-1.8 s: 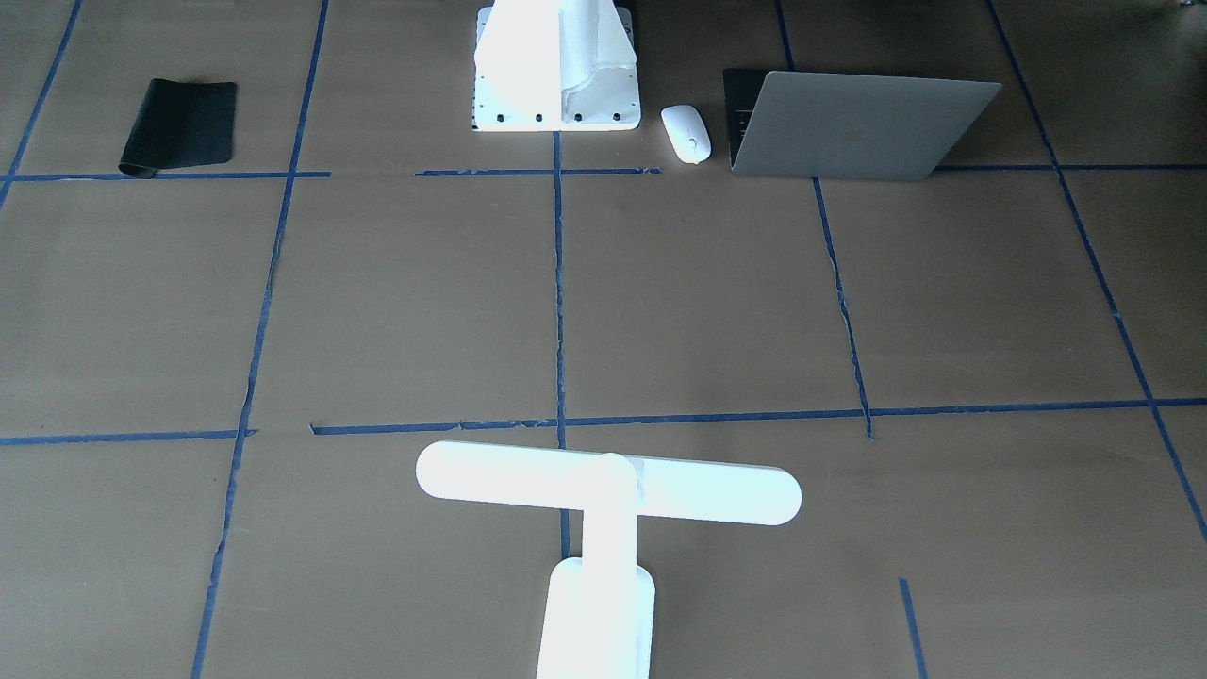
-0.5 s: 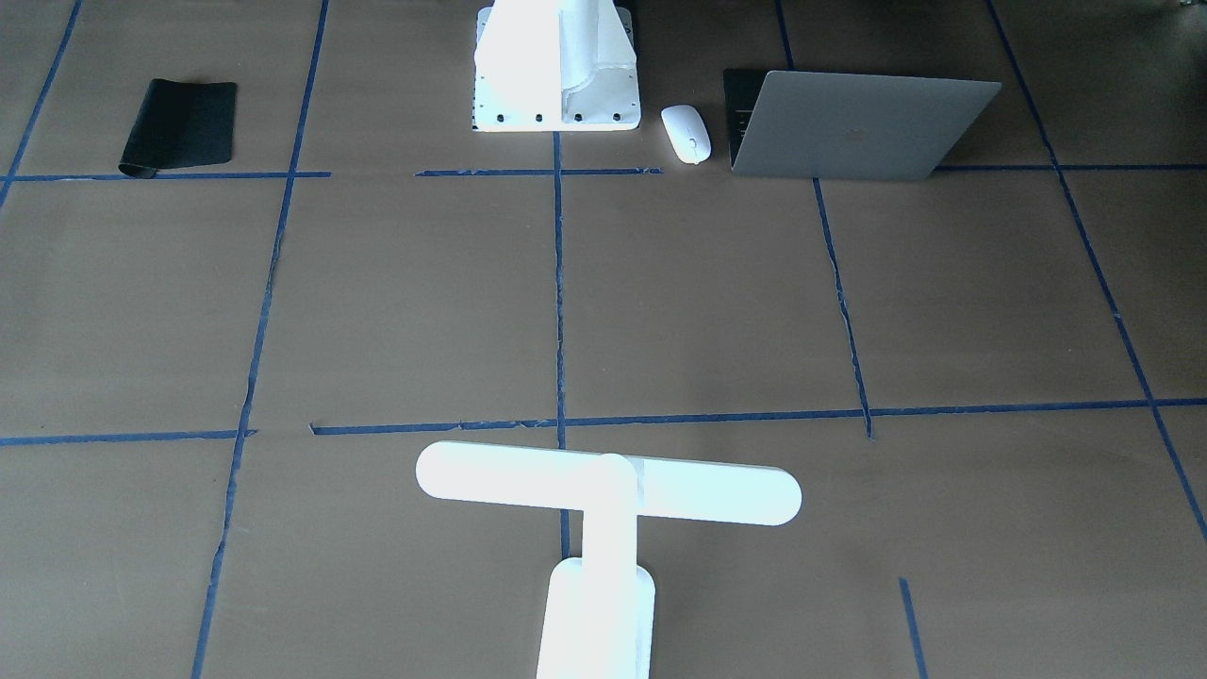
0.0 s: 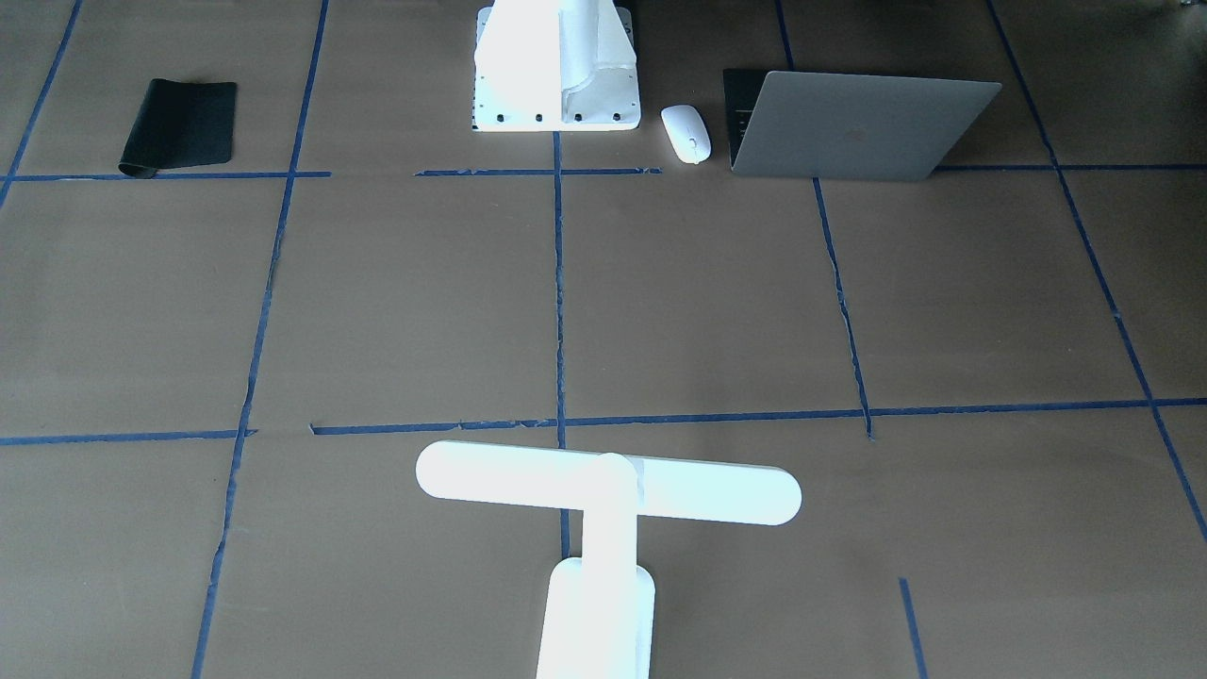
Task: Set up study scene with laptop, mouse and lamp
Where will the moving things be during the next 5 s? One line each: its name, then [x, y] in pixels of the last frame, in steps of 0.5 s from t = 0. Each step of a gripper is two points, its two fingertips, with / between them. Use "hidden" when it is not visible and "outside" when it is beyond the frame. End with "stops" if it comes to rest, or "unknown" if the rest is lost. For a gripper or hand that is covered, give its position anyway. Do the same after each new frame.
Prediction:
grey laptop: [853, 124] [853, 124] [853, 124] [853, 124] [853, 124] [853, 124] [853, 124] [853, 124] [861, 136] [873, 152] [868, 178]
robot's left gripper: outside outside/[1162, 208] [1092, 201]/[1033, 145] [950, 145]/[917, 81] [882, 115]/[864, 49] [880, 107]/[869, 43] [875, 103]/[868, 41] [870, 101]/[864, 55] [882, 107]/[878, 82] [905, 123]/[904, 121] [918, 149]/[917, 146]

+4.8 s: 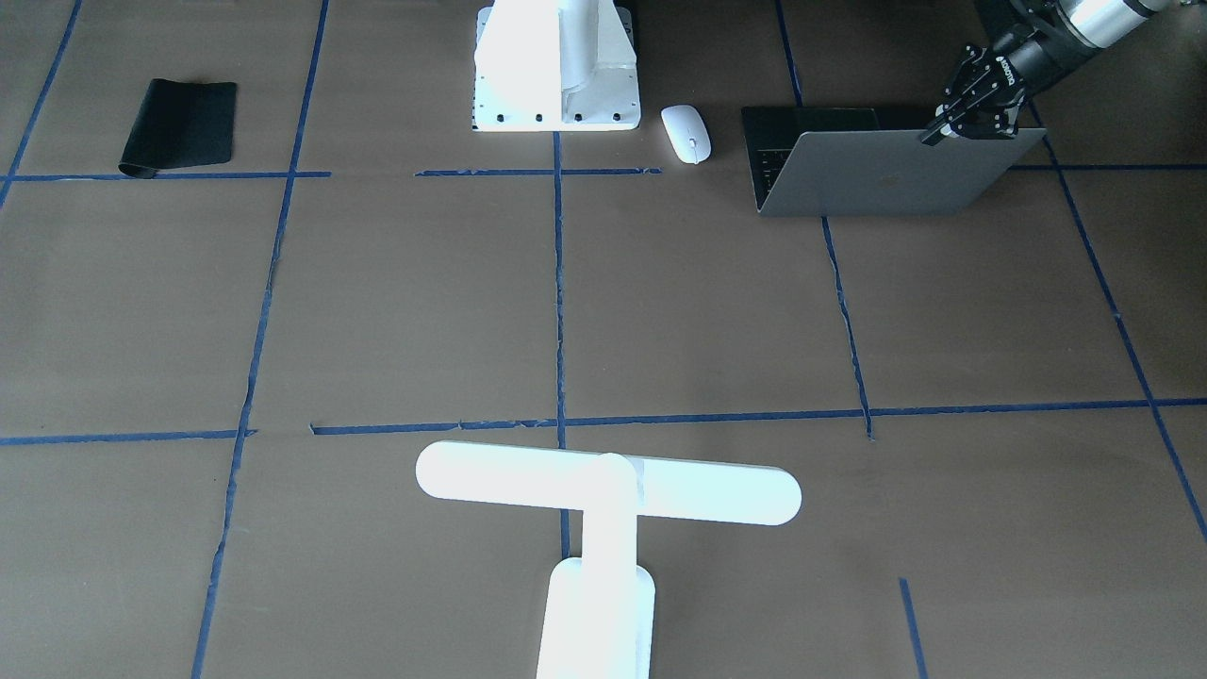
grey laptop: [881, 162] [846, 203] [811, 244] [776, 285] [713, 333] [651, 380] [645, 402] [639, 425] [636, 435] stops
robot's left gripper: [921, 141]/[921, 138] [901, 162]/[900, 160] [857, 201]/[856, 198] [804, 269]/[803, 266] [750, 330]/[749, 326] [666, 378]/[665, 374] [625, 425]/[624, 421] [638, 441]/[637, 438] [663, 463]/[662, 453] [680, 481]/[671, 437] [800, 439]/[781, 387]

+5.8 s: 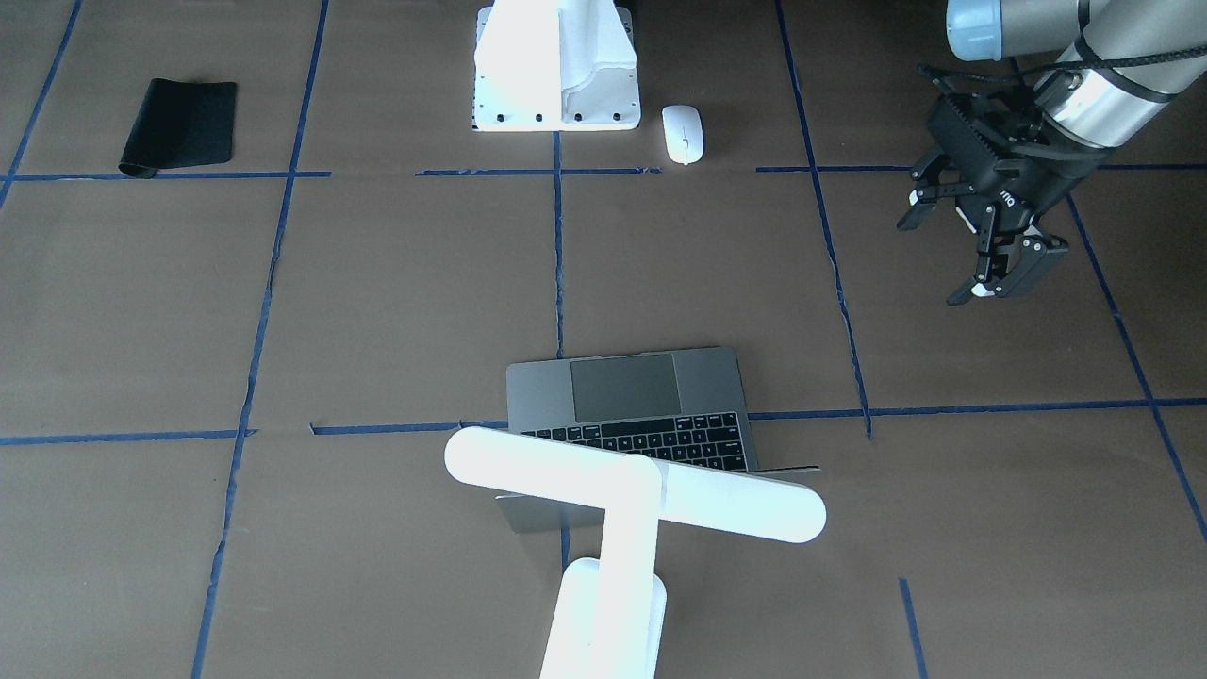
black mouse pad: [181, 126] [181, 126] [181, 126] [181, 126] [181, 126] [181, 126] [181, 126] [183, 126] [188, 126] [209, 180] [234, 234]
robot's left gripper: [951, 302]/[905, 234] [1052, 253]/[989, 195] [1145, 209]/[1068, 172] [1155, 199]/[1076, 167] stops
robot's right gripper: outside outside outside outside [74, 141]/[21, 154] [122, 150]/[69, 158] [152, 149]/[103, 158] [152, 149]/[136, 152] [145, 147]/[144, 148] [157, 181]/[156, 181] [193, 252]/[192, 252]

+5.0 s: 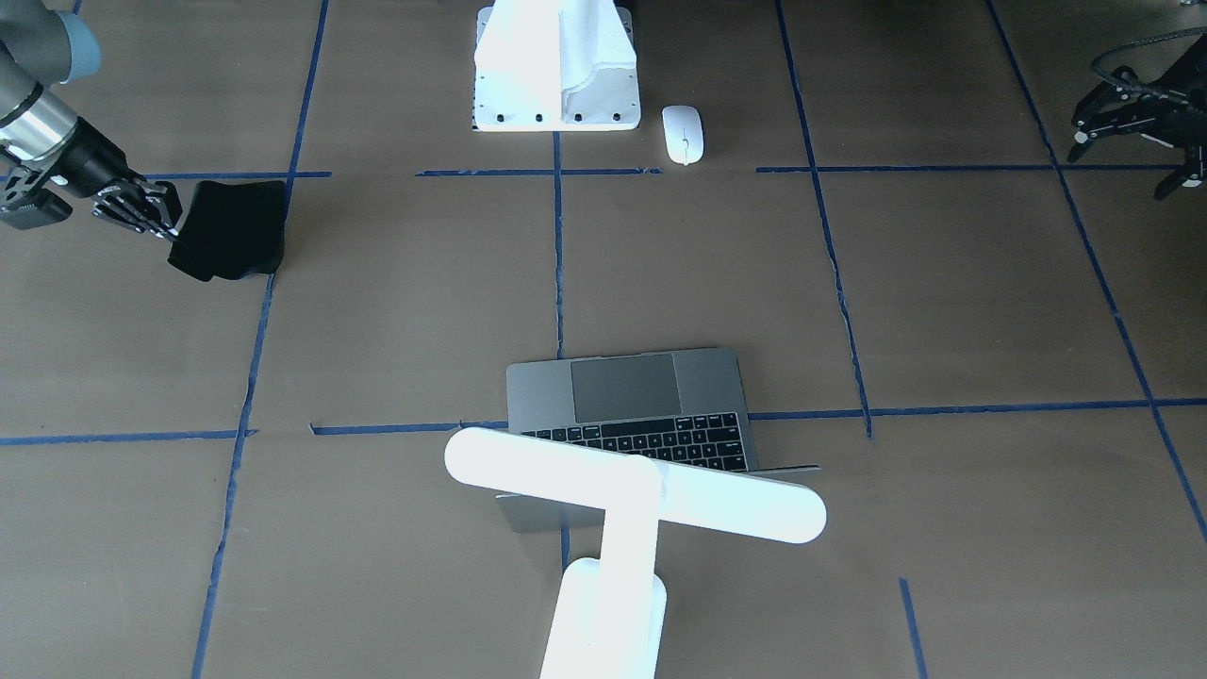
black mouse pad: [230, 230] [309, 304] [341, 361] [372, 418] [392, 456] stops
robot's left gripper: [1153, 191]/[1073, 158] [1152, 190]/[1073, 157] [1151, 187]/[1071, 156] [1151, 187]/[1071, 156] [1151, 187]/[1070, 156] [1150, 188]/[1069, 157] [1132, 190]/[1050, 165] [1030, 193]/[954, 176] [892, 171]/[823, 164] [790, 141]/[729, 137] [730, 133]/[673, 129]
robot's right gripper: [190, 248]/[189, 248] [261, 320]/[260, 320] [333, 403]/[332, 403] [343, 458]/[342, 457] [349, 479]/[347, 479] [365, 473]/[317, 466] [295, 435]/[219, 437] [172, 374]/[85, 389] outside outside outside

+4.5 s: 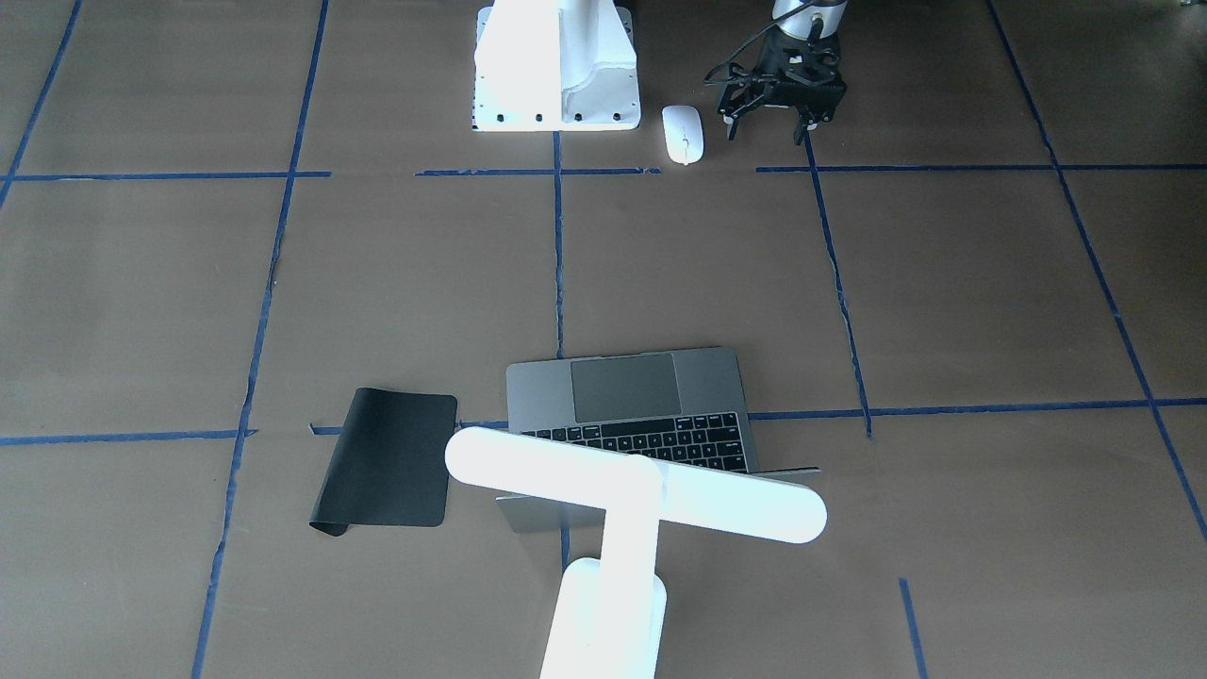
white computer mouse: [683, 134] [683, 134] [683, 134] [683, 134] [683, 134] [681, 130] [678, 125] [626, 175] [528, 263] [430, 350] [394, 383]
robot's left gripper: [793, 143]/[731, 138] [732, 132]/[675, 128] [713, 146]/[658, 143] [709, 152]/[656, 151] [696, 155]/[660, 154] [692, 149]/[659, 148] [691, 144]/[655, 142] [651, 187]/[610, 187] [555, 284]/[512, 288] [455, 374]/[410, 384] [422, 412]/[377, 426]

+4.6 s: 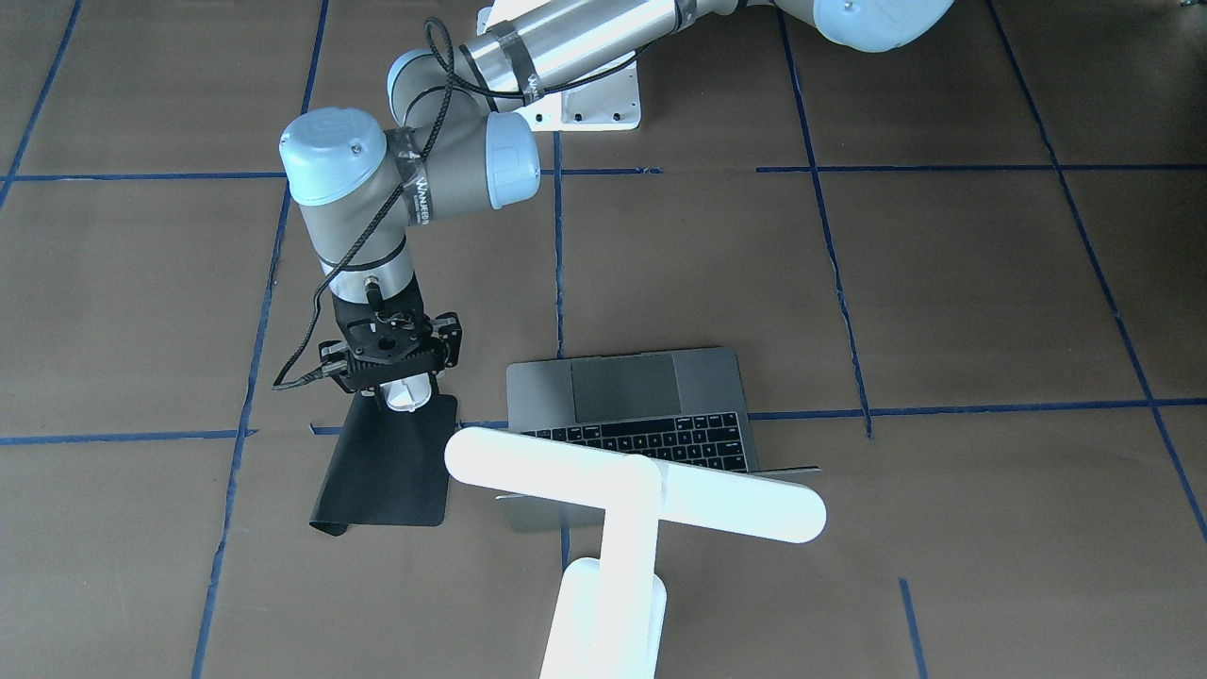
white computer mouse: [402, 375] [391, 386] [380, 397] [370, 407] stops
robot's left gripper: [435, 391]/[390, 403] [416, 412]/[372, 426] [397, 404]/[353, 420] [400, 402]/[341, 425] [408, 399]/[334, 425] [406, 391]/[328, 409] [443, 359]/[365, 368] [568, 305]/[494, 304] [702, 262]/[630, 251] [827, 234]/[755, 220] [996, 215]/[918, 197]

